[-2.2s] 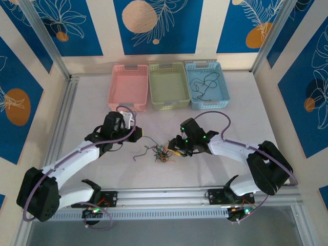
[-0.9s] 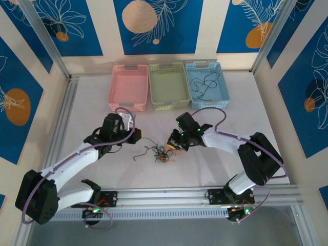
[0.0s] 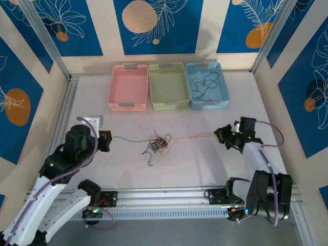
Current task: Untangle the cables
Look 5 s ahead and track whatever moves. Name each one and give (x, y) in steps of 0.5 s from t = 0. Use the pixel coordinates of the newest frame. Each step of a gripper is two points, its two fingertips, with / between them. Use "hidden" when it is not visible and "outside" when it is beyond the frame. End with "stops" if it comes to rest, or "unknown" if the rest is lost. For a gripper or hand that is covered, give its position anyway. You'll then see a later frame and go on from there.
green cable: (148, 142) (140, 144) (133, 146) (127, 148) stops
long orange cable: (188, 138) (191, 137) (195, 136) (198, 136) (193, 139) (187, 143) (182, 147) (182, 147) (181, 147) stops
orange cable: (160, 145) (153, 147) (145, 150) (138, 152) stops
short black cable: (150, 154) (141, 156) (132, 158) (124, 159) stops
long black cable: (158, 144) (150, 146) (142, 148) (135, 150) stops
coiled black cable: (165, 140) (158, 144) (152, 148) (147, 152) stops
robot's left gripper: (110, 131)/(110, 131) (94, 131)/(95, 131) (91, 133)/(91, 133) (96, 134)/(96, 134) (111, 130)/(112, 130) stops
robot's right gripper: (214, 133)/(214, 133) (229, 136)/(229, 136) (246, 136)/(246, 136) (237, 130)/(237, 130) (224, 126)/(227, 131) (176, 135)/(181, 137) (143, 142)/(148, 140) (142, 146)/(147, 144) (140, 146)/(145, 144) (139, 148)/(143, 145) (139, 149)/(141, 148)

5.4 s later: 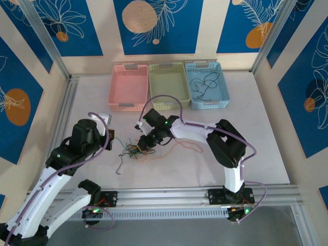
green cable: (129, 148) (140, 142) (150, 137) (128, 154) (126, 155) (126, 155) (131, 150) (138, 142) (139, 139) (139, 143) (147, 147)
long orange cable: (178, 148) (183, 143) (188, 139) (162, 152) (160, 153) (160, 153) (170, 146) (185, 136) (195, 135) (194, 137) (191, 138)
orange cable: (138, 153) (152, 143) (165, 135) (135, 159) (133, 161) (133, 161) (140, 154) (150, 145) (156, 143) (153, 146) (155, 149)
short black cable: (122, 160) (137, 153) (150, 146) (119, 160) (117, 161) (117, 161) (125, 159) (138, 152) (137, 149) (139, 155) (140, 159)
long black cable: (135, 151) (149, 143) (161, 136) (135, 157) (133, 159) (133, 159) (140, 154) (149, 145) (153, 141) (150, 145) (151, 148)
coiled black cable: (148, 152) (156, 147) (165, 142) (152, 146) (151, 147) (151, 147) (152, 146) (156, 141) (161, 138) (159, 143) (160, 147)
robot's left gripper: (112, 130)/(113, 130) (112, 130)/(112, 130) (111, 130)/(111, 130) (106, 129)/(107, 129) (106, 129)/(107, 129) (107, 129)/(108, 129) (107, 129)/(108, 129) (105, 129)/(106, 129) (94, 129)/(94, 129) (101, 129)/(102, 129) (119, 132)/(129, 133)
robot's right gripper: (140, 149)/(140, 149) (154, 140)/(154, 140) (191, 124)/(191, 124) (199, 123)/(199, 123) (175, 130)/(178, 131) (157, 154)/(163, 155) (160, 156)/(160, 156) (223, 128)/(223, 129) (235, 132)/(235, 133) (233, 132)/(233, 132) (212, 123)/(216, 127)

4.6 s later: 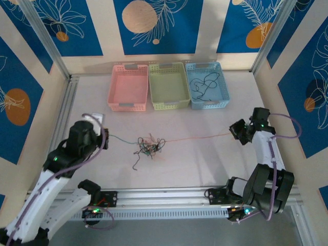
green cable: (139, 145) (149, 148) (147, 146) (147, 146) (147, 146) (147, 146) (147, 146) (145, 143) (144, 132) (139, 115) (111, 114)
long orange cable: (194, 138) (190, 138) (191, 141) (193, 140) (193, 140) (193, 140) (193, 140) (192, 140) (187, 136) (186, 130) (183, 134)
orange cable: (152, 147) (155, 149) (155, 150) (155, 150) (155, 150) (156, 150) (156, 150) (156, 147) (151, 142) (143, 136) (120, 138)
short black cable: (139, 156) (140, 160) (140, 160) (140, 160) (140, 160) (141, 160) (141, 160) (143, 156) (138, 145) (118, 133) (89, 133)
long black cable: (149, 147) (152, 148) (152, 148) (152, 148) (152, 148) (152, 148) (152, 148) (150, 146) (147, 138) (141, 129) (114, 129)
coiled black cable: (159, 144) (160, 148) (160, 148) (160, 148) (160, 148) (160, 149) (160, 149) (158, 147) (154, 139) (146, 138) (124, 145)
robot's left gripper: (105, 129)/(106, 129) (118, 132)/(130, 133) (104, 132)/(123, 132) (115, 144)/(127, 144) (121, 147)/(132, 147) (126, 147)/(135, 147) (135, 154)/(143, 154) (140, 153)/(145, 153) (138, 148)/(139, 148) (112, 132)/(112, 132) (84, 133)/(85, 133)
robot's right gripper: (231, 131)/(231, 131) (211, 123)/(216, 126) (196, 125)/(201, 127) (158, 149)/(163, 148) (150, 151)/(155, 149) (154, 149)/(154, 149) (158, 144)/(159, 144) (158, 144)/(158, 144) (162, 144)/(162, 144) (216, 127)/(217, 127) (229, 138)/(229, 138)

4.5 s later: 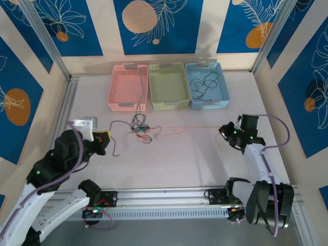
green cable: (138, 114) (109, 114) (94, 106) (116, 113) (126, 116) (136, 118) (136, 118) (135, 118) (142, 124) (155, 135) (164, 136)
long orange cable: (187, 129) (183, 135) (172, 134) (175, 137) (170, 140) (166, 143) (166, 144) (166, 144) (175, 142) (191, 136) (193, 134)
orange cable: (143, 135) (118, 138) (94, 136) (109, 138) (119, 140) (128, 141) (130, 141) (130, 141) (134, 142) (141, 144) (155, 151)
short black cable: (117, 133) (87, 133) (74, 127) (98, 126) (107, 127) (115, 127) (115, 128) (114, 128) (104, 129) (86, 133) (95, 135)
long black cable: (140, 128) (112, 129) (100, 121) (114, 126) (124, 127) (133, 129) (133, 129) (132, 129) (143, 131) (164, 135) (174, 134)
coiled black cable: (146, 138) (122, 146) (83, 145) (106, 146) (116, 147) (125, 148) (131, 147) (132, 147) (134, 148) (138, 148) (150, 157)
robot's left gripper: (109, 132)/(109, 132) (82, 133)/(82, 133) (61, 126)/(62, 126) (105, 122)/(105, 123) (109, 123)/(110, 123) (110, 124)/(110, 124) (110, 124)/(110, 124) (110, 124)/(110, 124) (100, 125)/(100, 125) (76, 136)/(76, 136) (73, 136)/(74, 136)
robot's right gripper: (220, 130)/(220, 130) (230, 139)/(230, 139) (241, 144)/(241, 144) (219, 127)/(223, 132) (171, 138)/(175, 138) (147, 138)/(151, 136) (145, 142)/(149, 140) (145, 144)/(146, 143) (148, 143)/(148, 143) (187, 130)/(188, 130) (189, 132)/(189, 132)

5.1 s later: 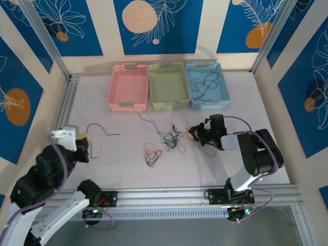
green cable: (166, 136) (166, 136) (166, 136) (166, 136) (166, 136) (166, 136) (166, 136) (164, 136) (162, 136) (130, 134) (102, 135)
orange cable: (157, 152) (157, 152) (157, 152) (157, 152) (157, 152) (157, 152) (157, 152) (157, 152) (156, 152) (133, 146) (113, 146)
short black cable: (97, 135) (131, 128) (158, 106) (177, 98) (197, 91) (199, 92) stops
long black cable: (175, 133) (175, 133) (175, 133) (175, 133) (175, 133) (175, 133) (175, 133) (174, 133) (173, 134) (146, 133) (132, 135)
coiled black cable: (152, 159) (152, 159) (152, 159) (152, 159) (152, 159) (152, 159) (152, 159) (152, 159) (152, 159) (130, 148) (113, 147)
robot's left gripper: (85, 135)/(85, 135) (122, 125)/(122, 125) (149, 101)/(150, 102) (186, 70)/(187, 70) (190, 77)/(197, 75) (176, 74)/(186, 73) (145, 125)/(156, 124) (153, 129)/(162, 127) (157, 123)/(157, 123) (107, 109)/(108, 109) (88, 123)/(88, 122)
robot's right gripper: (188, 132)/(188, 132) (187, 131)/(187, 132) (192, 133)/(192, 133) (192, 137)/(192, 137) (192, 139)/(192, 139) (192, 139)/(192, 139) (192, 138)/(192, 138) (192, 138)/(192, 139) (191, 139)/(191, 139) (195, 137)/(196, 137) (205, 141)/(205, 142)

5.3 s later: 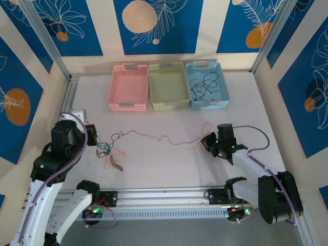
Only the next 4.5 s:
green cable: (99, 141) (107, 144) (111, 146) stops
long orange cable: (200, 138) (201, 142) (201, 145) (199, 146) (201, 145) (202, 144) (204, 138) (195, 129) (189, 123) (191, 133)
long black cable: (152, 138) (154, 144) (155, 147) stops
robot's left gripper: (92, 125)/(93, 125) (105, 130)/(106, 130) (108, 131)/(109, 131) stops
robot's right gripper: (202, 141)/(203, 141) (201, 138)/(201, 138) (198, 135)/(203, 139) (204, 133)/(214, 138) (197, 135)/(210, 138) (199, 137)/(201, 137) (198, 101)/(199, 101) (200, 43)/(200, 43) (206, 108)/(206, 108) (193, 124)/(198, 126)

